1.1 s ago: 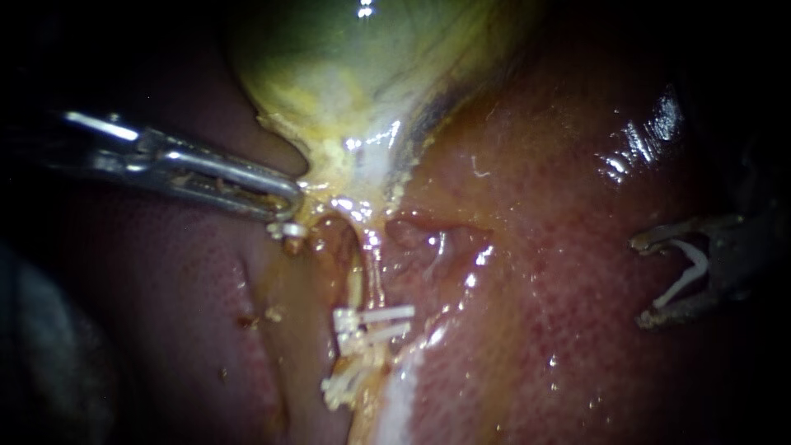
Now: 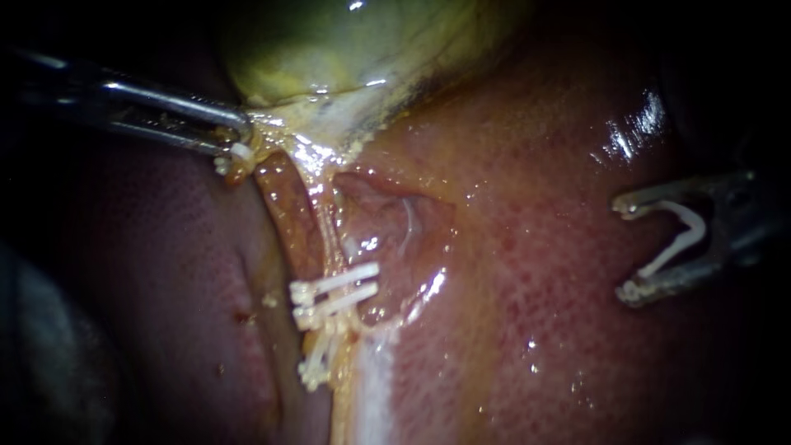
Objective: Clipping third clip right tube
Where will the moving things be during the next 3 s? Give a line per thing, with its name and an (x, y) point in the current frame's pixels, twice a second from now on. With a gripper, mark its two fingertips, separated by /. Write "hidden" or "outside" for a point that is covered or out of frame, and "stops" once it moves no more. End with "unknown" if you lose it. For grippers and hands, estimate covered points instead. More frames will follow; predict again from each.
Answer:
white surgical clip: (670, 239) (569, 209) (480, 207) (431, 216) hidden hidden hidden
right gripper: (615, 206)/(620, 294) (512, 179)/(503, 264) (432, 182)/(412, 259) (371, 193)/(349, 256) (317, 183)/(300, 231) (263, 173)/(252, 206) (242, 166)/(234, 186)

